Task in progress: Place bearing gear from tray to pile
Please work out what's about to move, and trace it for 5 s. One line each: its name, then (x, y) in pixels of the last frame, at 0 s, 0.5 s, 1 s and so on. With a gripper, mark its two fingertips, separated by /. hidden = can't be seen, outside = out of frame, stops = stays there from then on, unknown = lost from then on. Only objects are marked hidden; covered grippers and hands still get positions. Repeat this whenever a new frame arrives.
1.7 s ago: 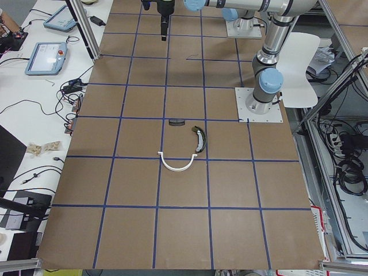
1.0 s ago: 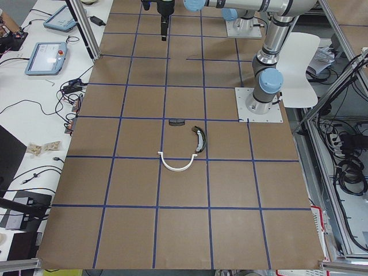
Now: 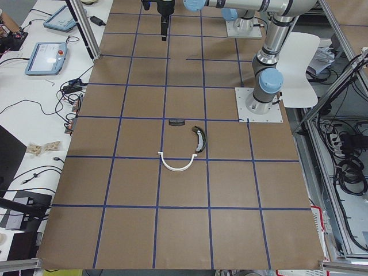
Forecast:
robot's left gripper: (164, 41)/(165, 30) (164, 41)/(165, 30) (164, 41)/(165, 29) (164, 40)/(166, 29) (164, 40)/(166, 29) (165, 40)/(166, 29) (165, 41)/(166, 29) (166, 43)/(168, 32) (168, 45)/(169, 34) (174, 51)/(176, 41) (178, 64)/(179, 54)
robot's right gripper: outside outside outside outside (161, 10)/(162, 8) (167, 36)/(168, 34) (177, 56)/(179, 54) (182, 66)/(184, 64) (173, 51)/(179, 44) (166, 20)/(173, 15) outside

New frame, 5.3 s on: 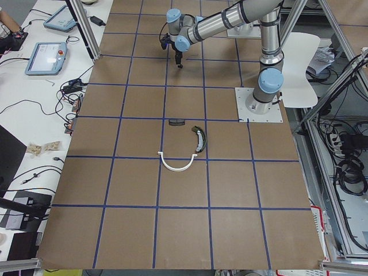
small black bearing gear: (181, 66) (181, 66) (181, 67) (176, 66) (168, 77) (165, 110) (165, 119) (166, 126) (167, 130) stops
robot's left gripper: (180, 68)/(181, 59) (182, 70)/(183, 62) (183, 69)/(183, 66) (179, 67)/(180, 64) (165, 76)/(165, 73) (165, 111)/(166, 108) (167, 129)/(168, 126) (167, 132)/(168, 129) (163, 129)/(168, 117) (160, 100)/(162, 87) (162, 63)/(163, 52)

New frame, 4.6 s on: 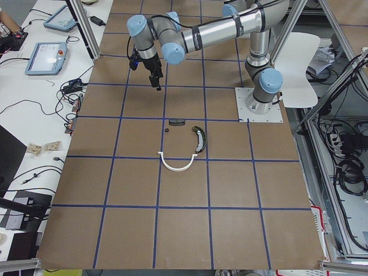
small black bearing gear: hidden hidden hidden hidden hidden (182, 58) (182, 62) (183, 67) stops
robot's left gripper: (160, 91)/(162, 78) (163, 57)/(165, 46) (166, 49)/(168, 39) (164, 48)/(165, 37) (165, 48)/(166, 37) (165, 48)/(167, 37) (165, 49)/(167, 38) (167, 51)/(168, 40) (180, 59)/(180, 49) (186, 70)/(186, 61) (186, 71)/(186, 64)
robot's right gripper: outside outside outside (166, 26)/(168, 24) (176, 48)/(178, 47) (182, 60)/(184, 58) (183, 64)/(186, 61) (168, 47)/(176, 42) (169, 15)/(174, 9) outside outside

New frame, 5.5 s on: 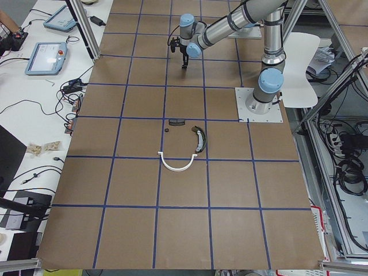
small black bearing gear: (183, 67) (180, 65) (176, 85) (173, 108) (171, 124) (172, 130) (172, 134) stops
robot's left gripper: (186, 69)/(186, 67) (182, 67)/(182, 65) (172, 78)/(172, 75) (173, 105)/(174, 103) (172, 127)/(173, 125) (172, 134)/(173, 131) (172, 136)/(173, 131) (169, 133)/(174, 120) (170, 102)/(173, 89) (176, 53)/(177, 42) (175, 40)/(176, 30)

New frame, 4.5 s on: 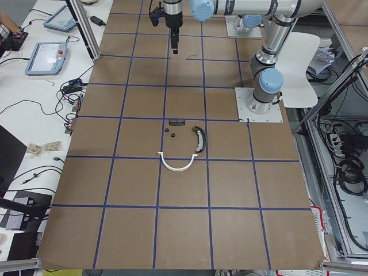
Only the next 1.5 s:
robot's left gripper: (176, 54)/(177, 43) (175, 40)/(176, 30) stops

